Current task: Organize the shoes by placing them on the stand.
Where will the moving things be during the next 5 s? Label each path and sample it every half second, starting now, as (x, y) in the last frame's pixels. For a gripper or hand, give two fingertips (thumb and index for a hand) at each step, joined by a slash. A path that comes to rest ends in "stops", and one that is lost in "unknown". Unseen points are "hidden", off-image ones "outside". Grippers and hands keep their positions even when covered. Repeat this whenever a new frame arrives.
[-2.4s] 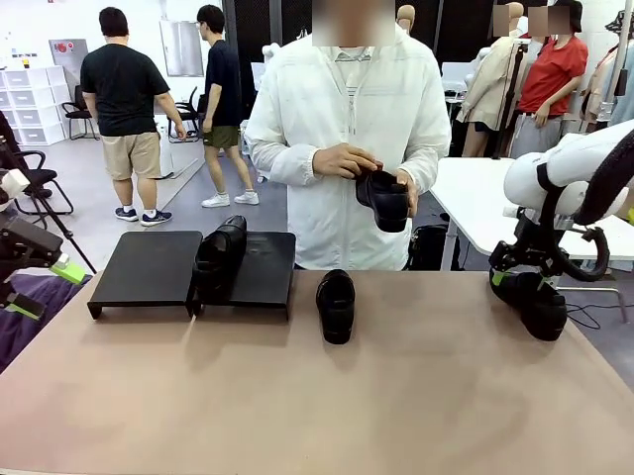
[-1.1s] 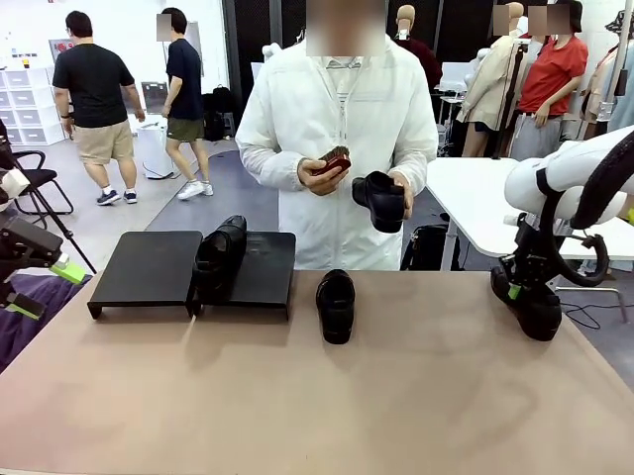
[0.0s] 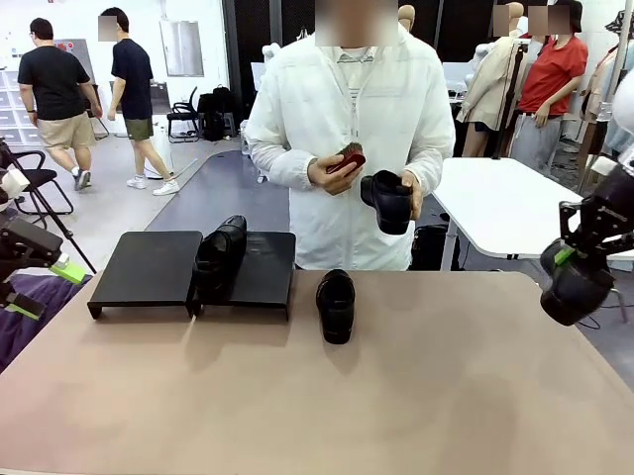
black leather shoe: (577, 282) (563, 288) (563, 293) (591, 305) (538, 325) (416, 366) (388, 378) (361, 391) (349, 398) stops
black leather shoe: (387, 202) (390, 258) (385, 301) (386, 308) stops
red-brown shoe brush: (347, 160) (348, 164) (348, 167) (348, 180) (346, 195) hidden hidden hidden hidden hidden hidden
hand on the left: (343, 157)/(356, 164) (345, 161)/(358, 170) (344, 165)/(356, 174) (344, 177)/(356, 187) (343, 194)/(355, 203) outside outside outside outside outside outside
hand on the right: (403, 182)/(415, 217) (406, 246)/(417, 274) (401, 293)/(412, 317) (405, 285)/(415, 305) (412, 266)/(422, 282) outside outside outside outside outside (397, 282)/(405, 296)
robot's right gripper: (561, 264)/(559, 263) (558, 271)/(556, 270) (518, 270)/(516, 269) (608, 287)/(606, 285) (523, 289)/(521, 288) (405, 333)/(403, 332) (346, 392)/(344, 391) (336, 383)/(334, 382) (333, 393)/(322, 388) (360, 365)/(330, 347) (522, 307)/(482, 273)

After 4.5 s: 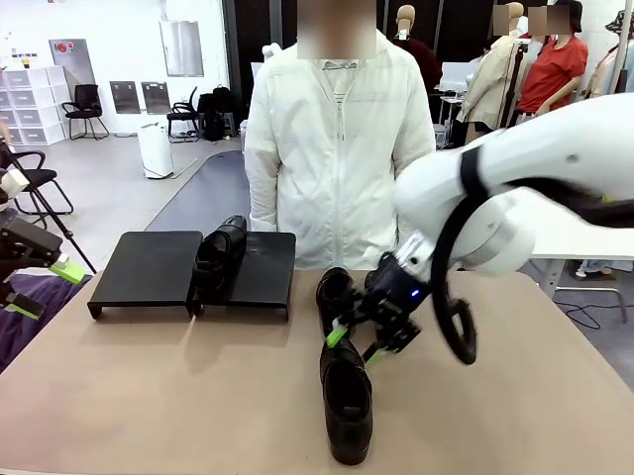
hand on the right: outside (397, 282)/(405, 296) (397, 281)/(405, 295) (396, 282)/(404, 295) (399, 281)/(407, 295) (404, 281)/(412, 295) (406, 280)/(414, 294) stops
robot's left gripper: (79, 280)/(43, 310) (78, 280)/(42, 310) (78, 280)/(42, 310) (78, 280)/(42, 310) (78, 280)/(42, 310) (143, 294)/(100, 318) (329, 389)/(270, 397) (340, 386)/(282, 393) (336, 365)/(286, 383) (345, 390)/(297, 404) (346, 398)/(297, 407)
robot's right gripper: (360, 365)/(330, 347) (522, 307)/(482, 273) (594, 300)/(559, 256) (586, 300)/(550, 257) stops

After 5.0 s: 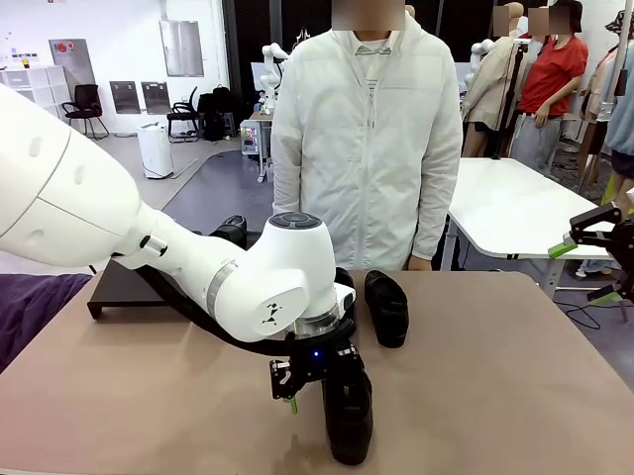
black leather shoe: (347, 401) (347, 401) (349, 401) (349, 382) (331, 352) (301, 326) (271, 300) (270, 253) (268, 240) (256, 254) (260, 255)
robot's left gripper: (346, 398)/(297, 407) (336, 404)/(309, 408) (330, 408)/(327, 408) (338, 388)/(336, 387) (241, 317)/(239, 317) (226, 316)/(224, 316) (229, 320)/(227, 320) (253, 246)/(251, 246) (261, 262)/(259, 263) (245, 266)/(244, 266) (242, 266)/(241, 266)

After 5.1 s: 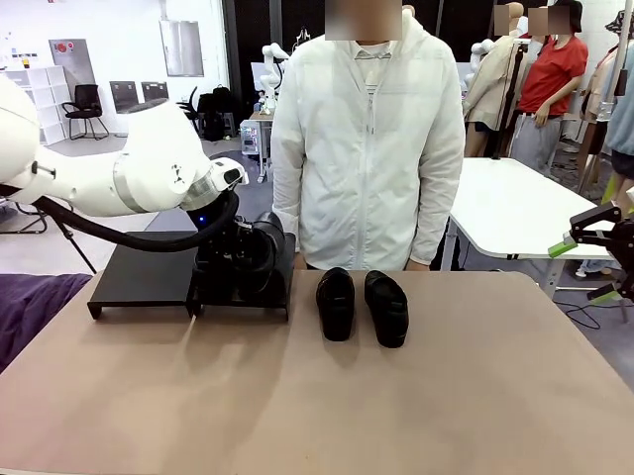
black leather shoe: (261, 255) (264, 243) (264, 252) (261, 259) stops
robot's left gripper: (242, 264)/(240, 264) (248, 251)/(246, 251) (248, 257)/(246, 257) (257, 248)/(238, 250) (269, 243)/(233, 246) (238, 244)/(201, 252) (101, 258)/(86, 290) (91, 313)/(79, 344) (89, 297)/(78, 329) stops
robot's right gripper: (586, 298)/(550, 255) (586, 298)/(550, 255) (586, 298)/(550, 255) (586, 298)/(550, 255) (586, 299)/(550, 255) (586, 298)/(550, 255) (586, 298)/(550, 255) (586, 298)/(550, 255) (586, 298)/(550, 255) (586, 298)/(550, 255) (482, 288)/(442, 257)

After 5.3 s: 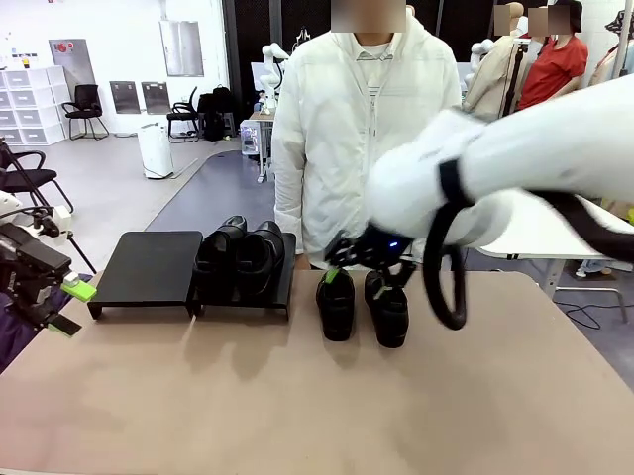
black leather shoe: (336, 304) (336, 304) (336, 304) (336, 304) (336, 304) (336, 304) (335, 304) (332, 298) (338, 285) (349, 292) (350, 315)
robot's right gripper: (374, 296)/(332, 280) (368, 297)/(326, 285) (387, 288)/(345, 286) (372, 289)/(331, 287) (373, 299)/(334, 296) (364, 304)/(336, 301) (353, 310)/(344, 308) (348, 304)/(346, 304) (365, 278)/(363, 278) (377, 307)/(375, 307) (378, 314)/(375, 313)

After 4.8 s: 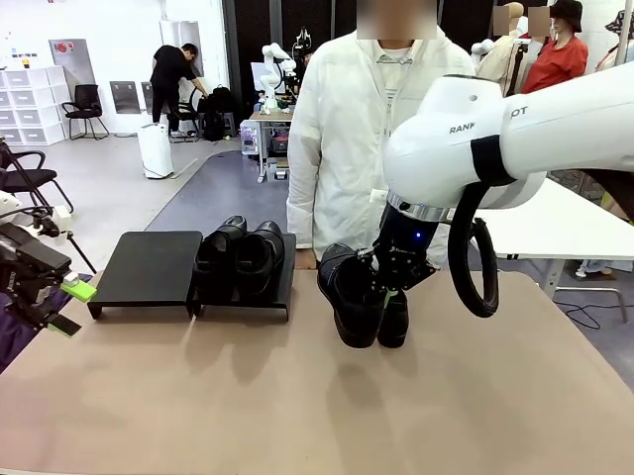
black leather shoe: (351, 295) (349, 346) (295, 384) (267, 390) (271, 398) stops
robot's left gripper: (89, 299)/(78, 330) (89, 298)/(78, 330) (89, 298)/(78, 330) (89, 299)/(78, 330) (89, 299)/(78, 330) (89, 299)/(78, 330) (89, 299)/(78, 330) (89, 299)/(78, 330) (89, 299)/(78, 330) (89, 299)/(78, 330) (132, 292)/(107, 321)
robot's right gripper: (379, 305)/(377, 305) (373, 371)/(371, 370) (318, 405)/(316, 404) (285, 408)/(283, 407) (295, 405)/(272, 398) (324, 367)/(278, 350) (426, 327)/(378, 296) (516, 320)/(475, 282) stops

